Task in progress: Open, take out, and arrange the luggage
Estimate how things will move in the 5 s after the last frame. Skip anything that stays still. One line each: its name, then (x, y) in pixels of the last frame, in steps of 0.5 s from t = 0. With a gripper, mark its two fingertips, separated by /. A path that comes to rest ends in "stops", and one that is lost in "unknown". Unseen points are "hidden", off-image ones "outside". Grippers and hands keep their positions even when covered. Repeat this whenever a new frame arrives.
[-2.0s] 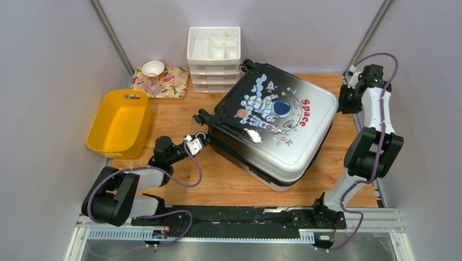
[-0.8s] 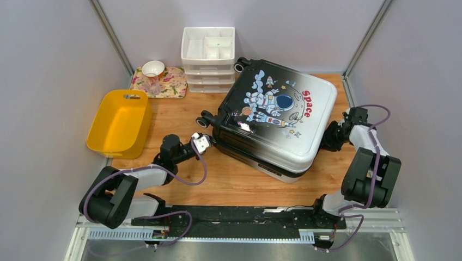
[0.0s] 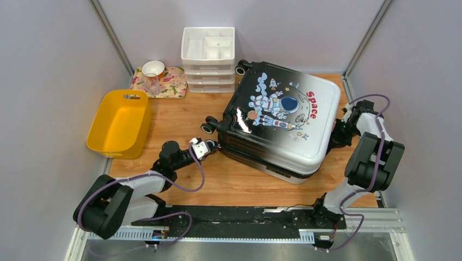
black and white space-print suitcase: (278, 120) (280, 119) (283, 117) (285, 116) (290, 115) (294, 111) (294, 108) (295, 106) (297, 108) (297, 108) (301, 111)
robot's left gripper: (216, 147)/(216, 147) (220, 142)/(220, 142) (219, 131)/(219, 131) (223, 127)/(223, 127) (230, 132)/(230, 132) (241, 120)/(241, 120) (245, 108)/(245, 108) (239, 121)/(239, 121) (243, 128)/(243, 128) (248, 147)/(248, 147) (233, 150)/(234, 158)
robot's right gripper: (329, 146)/(330, 147) (332, 145)/(333, 146) (334, 145)/(335, 145) (336, 142)/(337, 142) (340, 136)/(342, 136) (344, 127)/(346, 127) (347, 124)/(348, 124) (351, 122)/(366, 124) (370, 64)/(395, 61) (245, 80)/(256, 70) (233, 104)/(238, 96)

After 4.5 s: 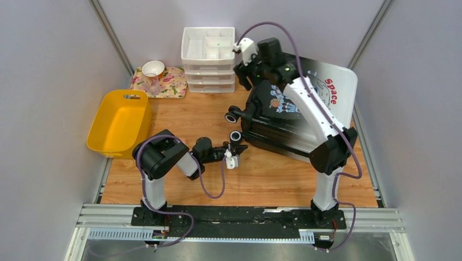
black and white space-print suitcase: (297, 108) (301, 111) (304, 115) (310, 117) stops
robot's left gripper: (248, 147)/(248, 147) (232, 150)/(233, 159) (216, 145)/(221, 156) (228, 155)/(231, 164) (231, 155)/(234, 165) (228, 154)/(232, 165) (235, 162)/(238, 171) (255, 160)/(257, 167) (259, 162)/(262, 170) (263, 159)/(266, 167) (267, 156)/(270, 164)
robot's right gripper: (242, 82)/(252, 72) (234, 106)/(239, 97) (237, 124)/(238, 119) (259, 150)/(258, 143) (268, 158)/(264, 134) (265, 166)/(259, 145) (268, 156)/(266, 145) (273, 155)/(270, 144) (270, 156)/(268, 145) (267, 158)/(266, 147) (267, 159)/(266, 148)

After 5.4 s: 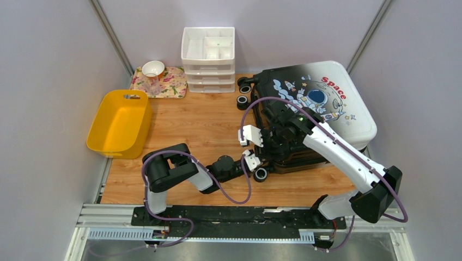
robot's left gripper: (267, 158)/(268, 161) (264, 160)/(264, 160) (259, 154)/(259, 154) (254, 131)/(254, 131) (248, 117)/(248, 117) (235, 102)/(235, 102) (231, 117)/(238, 125) (241, 104)/(245, 113) (247, 106)/(250, 114) (250, 112)/(250, 112) (249, 102)/(249, 102)
robot's right gripper: (267, 159)/(265, 148) (267, 160)/(266, 149) (267, 160)/(266, 149) (268, 161)/(267, 150) (271, 164)/(269, 152) (278, 170)/(276, 158) (281, 172)/(279, 160) stops

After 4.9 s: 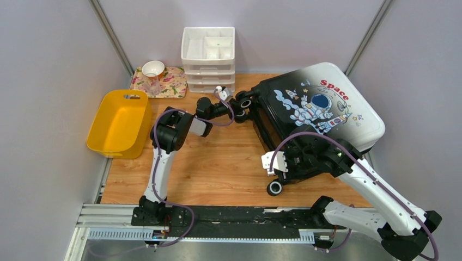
black and white space-print suitcase: (315, 120) (317, 120) (317, 120) (317, 120) (315, 120) (313, 119) (292, 118) (286, 118) (286, 118) (285, 118) (289, 113)
robot's left gripper: (248, 105)/(248, 105) (254, 96)/(254, 96) (225, 98)/(232, 110) (230, 72)/(236, 85) (249, 88)/(254, 101) (250, 92)/(253, 101) (228, 112)/(233, 121) (229, 130)/(238, 139) (226, 118)/(237, 131) (212, 107)/(218, 110) (231, 121)/(236, 125)
robot's right gripper: (285, 173)/(282, 161) (285, 171)/(283, 158) (292, 177)/(291, 155) (305, 140)/(320, 126) (363, 144)/(385, 147) (361, 165)/(373, 169) (344, 140)/(351, 141) (341, 120)/(349, 121) (350, 135)/(362, 139) (333, 139)/(340, 141) (328, 110)/(338, 111)

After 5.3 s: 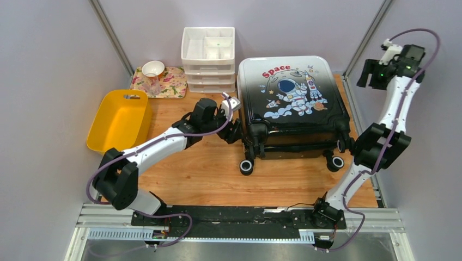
robot's left gripper: (235, 127)/(244, 136) (217, 151)/(225, 162) (223, 142)/(230, 157) (236, 148)/(240, 159) (242, 144)/(247, 153) (244, 146)/(244, 146) (238, 137)/(238, 137) (238, 115)/(243, 122) (221, 117)/(229, 126) (227, 95)/(234, 101) (241, 86)/(248, 91)
robot's right gripper: (358, 84)/(375, 86) (346, 127)/(366, 123) (336, 143)/(354, 138) (337, 143)/(349, 141) (337, 143)/(349, 141) (337, 144)/(349, 142) (338, 144)/(350, 142) (338, 144)/(349, 142) (338, 111)/(357, 106) (357, 98)/(371, 99) (343, 127)/(353, 126)

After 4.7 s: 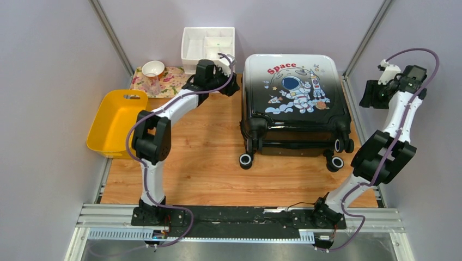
black and white space-print suitcase: (295, 106) (303, 107) (310, 109) (294, 103) (294, 103) (294, 103) (291, 110) (289, 116) (295, 121) (302, 116) (294, 106)
robot's left gripper: (233, 84)/(240, 89) (252, 85)/(258, 91) (240, 86)/(251, 94) (207, 119)/(218, 125) (212, 132)/(222, 137) (211, 147)/(221, 152) (210, 153)/(220, 157) (213, 135)/(223, 139) (231, 125)/(240, 129) (246, 101)/(255, 105) (208, 115)/(219, 122)
robot's right gripper: (360, 104)/(372, 104) (355, 137)/(366, 136) (355, 151)/(366, 147) (308, 163)/(313, 151) (323, 103)/(334, 95) (358, 55)/(371, 56) (338, 80)/(345, 80) (335, 110)/(336, 110) (342, 149)/(345, 149) (350, 139)/(354, 139) (341, 109)/(346, 110)

